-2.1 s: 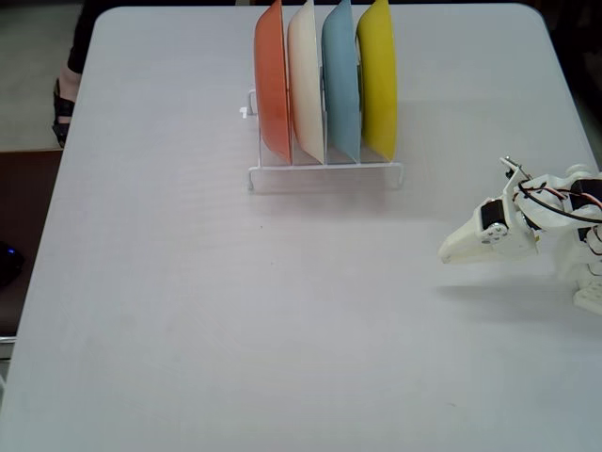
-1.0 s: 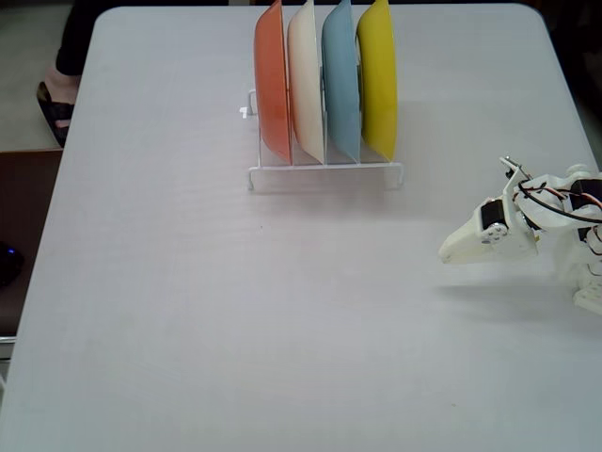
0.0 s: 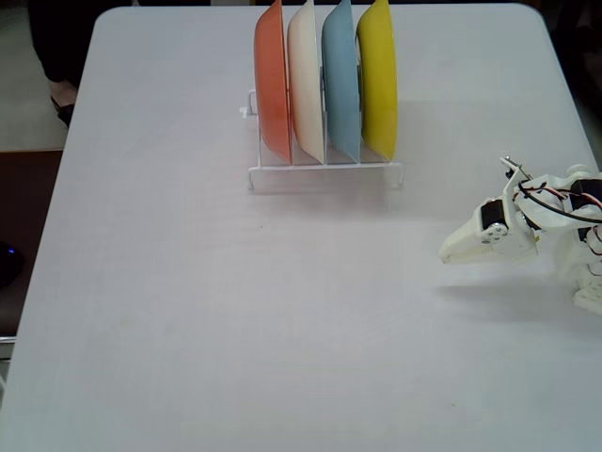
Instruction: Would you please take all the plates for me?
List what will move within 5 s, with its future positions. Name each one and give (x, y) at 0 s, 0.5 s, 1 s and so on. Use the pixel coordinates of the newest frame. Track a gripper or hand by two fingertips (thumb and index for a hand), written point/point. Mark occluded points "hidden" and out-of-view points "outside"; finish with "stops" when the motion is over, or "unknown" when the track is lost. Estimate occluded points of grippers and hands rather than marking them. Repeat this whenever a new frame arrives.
yellow plate: (377, 79) (377, 79) (377, 79) (377, 79) (377, 79) (377, 79) (386, 79) (394, 47) (418, 55) (402, 121) (353, 159)
gripper: (440, 250)/(440, 250) (439, 244)/(439, 244) (430, 146)/(430, 146) (419, 60)/(412, 55) (419, 36)/(385, 21) (406, 39)/(375, 25) (391, 17)/(389, 16) outside outside (441, 12)/(441, 11) (371, 50)/(371, 49)

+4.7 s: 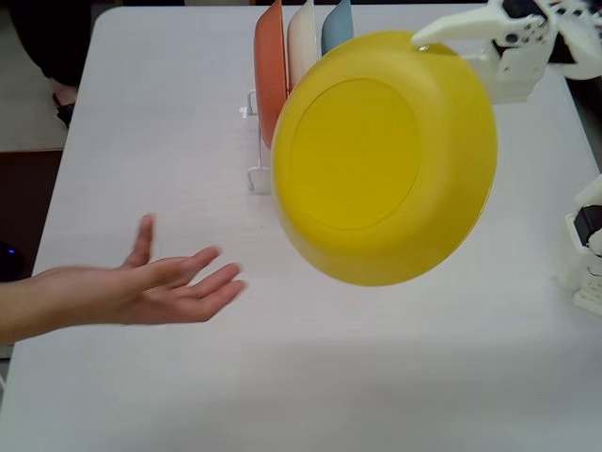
yellow plate: (384, 157) (332, 161) (252, 148) (131, 111) (58, 89) hidden hidden hidden hidden hidden hidden
blue plate: (341, 81) (341, 81) (341, 81) (341, 81) (341, 81) (341, 81) (341, 81) (345, 81) (362, 56) (382, 48) (401, 73)
human hand: (219, 250)/(245, 284) (231, 246)/(252, 273) (238, 243)/(256, 266) outside outside outside outside outside outside outside outside
gripper: (415, 38)/(416, 37) (351, 57)/(352, 56) (337, 49)/(350, 6) (336, 73)/(333, 25) (374, 48)/(368, 25) (370, 38)/(354, 15) (359, 37)/(340, 18) (346, 22)/(345, 20) outside outside outside

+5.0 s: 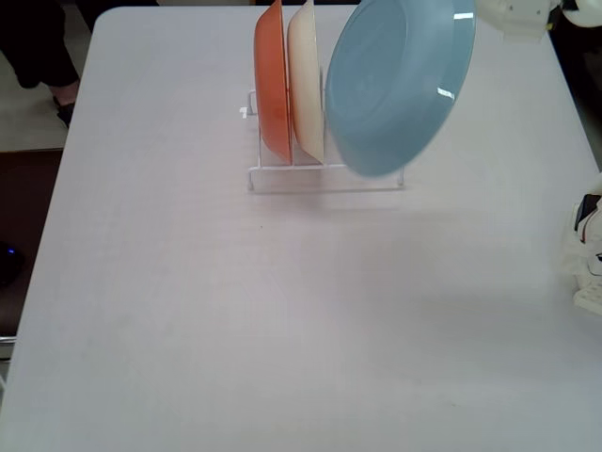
blue plate: (401, 73) (320, 139) (266, 151) (263, 150) (252, 158) hidden hidden hidden hidden hidden hidden
cream plate: (307, 82) (307, 82) (307, 82) (307, 82) (307, 82) (307, 82) (307, 82) (307, 82) (307, 82) (317, 80) (342, 37)
gripper: outside (352, 39)/(352, 38) (309, 49)/(309, 48) (307, 52)/(307, 51) (301, 61)/(304, 48) (314, 77)/(306, 23) (357, 45)/(326, 2) (336, 36)/(303, 17) (324, 29)/(300, 8) (327, 9)/(326, 8) outside

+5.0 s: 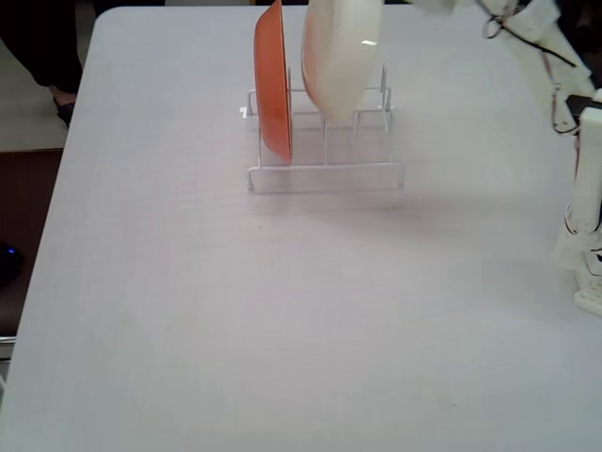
cream plate: (342, 37) (398, 21) (335, 152) (296, 158) (279, 160) (216, 174) hidden hidden hidden hidden hidden
orange plate: (273, 82) (273, 82) (273, 82) (273, 82) (273, 82) (273, 82) (273, 82) (273, 82) (273, 82) (277, 80) (286, 65)
human hand: outside outside outside (45, 75)/(142, 126) (172, 136)/(191, 126) (112, 140)/(134, 122) outside outside outside outside outside
gripper: outside outside (370, 42)/(371, 41) (352, 47)/(353, 45) (341, 46)/(342, 45) (328, 37)/outside (320, 26)/outside (316, 32)/outside (292, 28)/outside (267, 50)/(261, 36) (286, 26)/(286, 25)

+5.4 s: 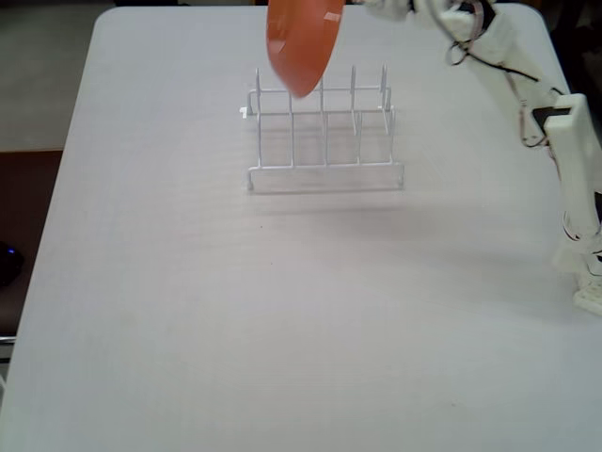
orange plate: (305, 13) (328, 19) (289, 106) (255, 175) (238, 177) (104, 133) hidden hidden hidden hidden hidden
human hand: outside outside outside (161, 272)/(180, 266) (147, 252)/(165, 270) (101, 266)/(122, 284) outside outside outside outside outside
gripper: outside outside (326, 44)/(327, 43) (327, 67)/(328, 66) (312, 72)/(313, 71) (307, 98)/(317, 54) (363, 146)/(360, 120) (411, 186)/(411, 186) (431, 234)/(431, 234) (438, 248)/(438, 248) (439, 251)/(439, 251)

